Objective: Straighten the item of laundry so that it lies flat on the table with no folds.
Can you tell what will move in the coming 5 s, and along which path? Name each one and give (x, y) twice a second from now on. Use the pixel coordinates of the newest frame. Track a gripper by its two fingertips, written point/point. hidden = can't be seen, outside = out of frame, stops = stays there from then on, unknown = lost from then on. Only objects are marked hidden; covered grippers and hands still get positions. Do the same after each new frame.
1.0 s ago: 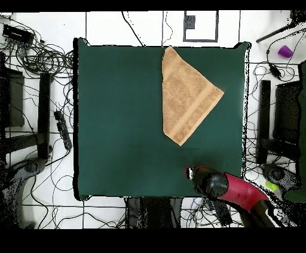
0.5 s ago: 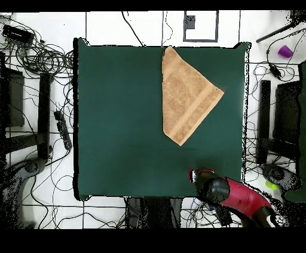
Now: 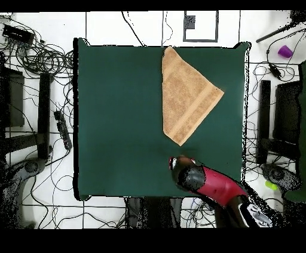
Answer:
gripper: (183, 161)/(183, 161) (167, 151)/(167, 151) (167, 151)/(167, 151) (167, 151)/(167, 151) (167, 150)/(167, 150) (167, 150)/(168, 151) (167, 150)/(168, 151) (167, 150)/(168, 151) (164, 145)/(173, 147) (162, 143)/(171, 146) (159, 141)/(169, 144)

